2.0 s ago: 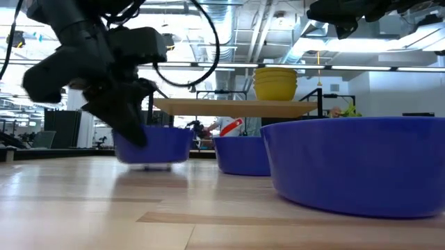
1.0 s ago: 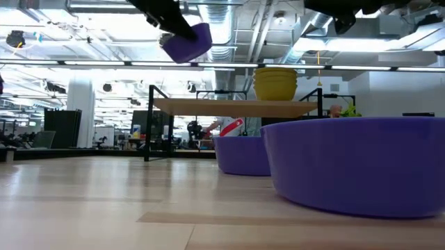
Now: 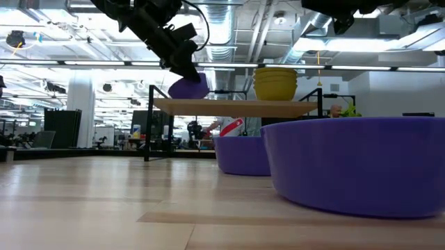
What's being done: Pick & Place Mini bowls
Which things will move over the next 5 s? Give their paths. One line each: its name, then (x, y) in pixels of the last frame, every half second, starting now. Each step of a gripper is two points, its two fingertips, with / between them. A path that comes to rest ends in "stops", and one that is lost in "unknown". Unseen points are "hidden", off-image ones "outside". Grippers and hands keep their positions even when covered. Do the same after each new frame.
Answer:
purple bowl: hidden hidden hidden hidden hidden hidden hidden (321, 42) (257, 21) (206, 39) (198, 68)
robot's left gripper: (197, 82)/(198, 82) (197, 81)/(201, 81) (208, 52)/(208, 50) (184, 54)/(180, 50) (186, 51)/(182, 47) (186, 50)/(182, 46) (185, 53)/(181, 49) (165, 70)/(159, 67) (145, 53)/(143, 50) (143, 52)/(141, 49) (143, 50)/(142, 47)
robot's right gripper: outside/(301, 4) (303, 3)/(301, 8) (316, 44)/(315, 47) (351, 101)/(351, 103) (366, 132)/(364, 132) (371, 156)/(367, 150) (378, 162)/(378, 162) (339, 72)/(339, 72) (256, 5)/(256, 5) (200, 34)/(200, 34) (201, 70)/(201, 70)

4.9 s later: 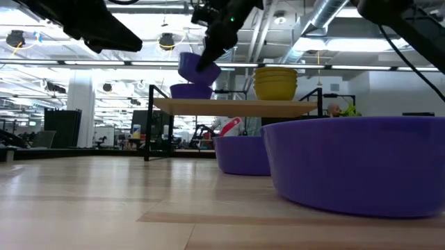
purple bowl: (191, 92) (191, 92) (191, 92) (194, 92) (198, 92) stops
purple bowl: (199, 69) (195, 65) (191, 73) (194, 76) (197, 79) (200, 82) (200, 85) (200, 88) stops
robot's left gripper: (143, 51)/(142, 47) (145, 48)/(143, 43) (146, 45)/(145, 41) (146, 45)/(145, 40) (146, 45)/(145, 40) (146, 45)/(145, 40) (146, 44)/(145, 40) (147, 44)/(146, 39) (146, 45)/(145, 40) (170, 53)/(169, 47) (174, 49)/(174, 42)
robot's right gripper: (198, 68)/(198, 68) (194, 65)/(194, 65) (188, 75)/(188, 75) (198, 80)/(198, 80) (198, 80)/(198, 80) (202, 64)/(202, 64) (196, 63)/(197, 63) (196, 78)/(197, 78) (210, 26)/(210, 29) outside outside

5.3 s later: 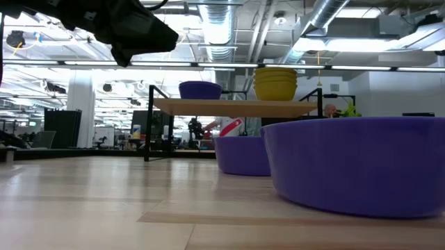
robot's left gripper: (177, 49)/(177, 42) (181, 53)/(182, 47) (181, 52)/(183, 45) (182, 51)/(183, 44) (182, 51)/(183, 44) (185, 45)/(187, 37) (191, 28)/(191, 20) (209, 70)/(209, 65) (212, 112)/(211, 107) (233, 118)/(238, 114) (228, 139)/(232, 137)
robot's right gripper: outside outside outside outside outside (347, 49)/(346, 49) (340, 90)/(340, 90) (363, 83)/(363, 84) (371, 80)/(371, 80) stops

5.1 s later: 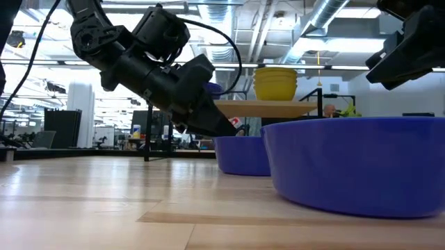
purple bowl: (250, 156) (249, 147) (239, 142) (238, 123) (242, 58) (214, 23) (203, 52) (202, 68) (200, 83) stops
robot's left gripper: (228, 140)/(233, 137) (221, 152)/(225, 148) (221, 152)/(222, 149) (229, 134)/(229, 134) (232, 65)/(232, 64) (199, 23)/(199, 23) (188, 50)/(188, 50) (186, 64)/(186, 64) (184, 67)/(187, 66) (179, 61)/(183, 60) (168, 55)/(171, 56)
robot's right gripper: (369, 81)/(369, 81) (369, 81)/(369, 81) (369, 81)/(369, 81) (369, 81)/(369, 81) (369, 81)/(369, 81) (364, 82)/(364, 82) (348, 86)/(348, 86) (354, 84)/(354, 84) (354, 83)/(354, 83) (354, 83)/(354, 83) (344, 87)/(344, 87)

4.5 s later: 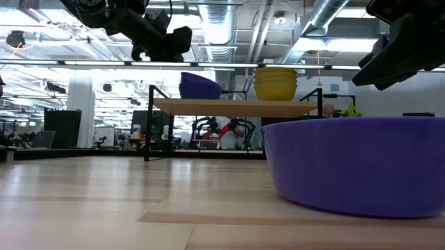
robot's left gripper: (179, 61)/(183, 60) (168, 55)/(171, 56) (175, 54)/(176, 55) (176, 64)/(177, 65) (185, 56)/(186, 57) (179, 61)/(180, 62) (188, 50)/(189, 50) (198, 72)/(198, 72) (178, 42)/(178, 42) (174, 41)/(173, 39) (187, 58)/(186, 52)
robot's right gripper: (354, 83)/(354, 83) (344, 87)/(344, 87) (323, 77)/(323, 77) (314, 68)/(314, 68) (309, 69)/(309, 69) (299, 66)/(299, 66) outside outside outside (372, 8)/(372, 8) (339, 80)/(326, 82)

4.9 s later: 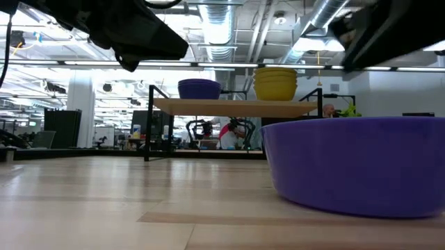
purple bowl: (363, 166) (363, 166) (356, 131) (361, 156) (362, 165) (362, 165) (356, 154) (327, 103) (273, 43) (208, 19) (196, 58)
robot's left gripper: (186, 57)/(186, 52) (186, 58)/(186, 51) (187, 59)/(186, 52) (187, 59)/(186, 52) (187, 59)/(186, 52) (187, 59)/(186, 52) (187, 59)/(186, 52) (187, 58)/(186, 52) outside (142, 29)/(140, 23) (141, 28)/(138, 22)
robot's right gripper: (351, 69)/(342, 70) (336, 117)/(307, 122) (332, 145)/(305, 148) (326, 136)/(299, 138) (312, 131)/(288, 133) (315, 141)/(297, 143) (315, 146)/(308, 146) (304, 145)/(304, 145) (248, 22)/(248, 22) (213, 11)/(213, 11) (209, 63)/(209, 63)

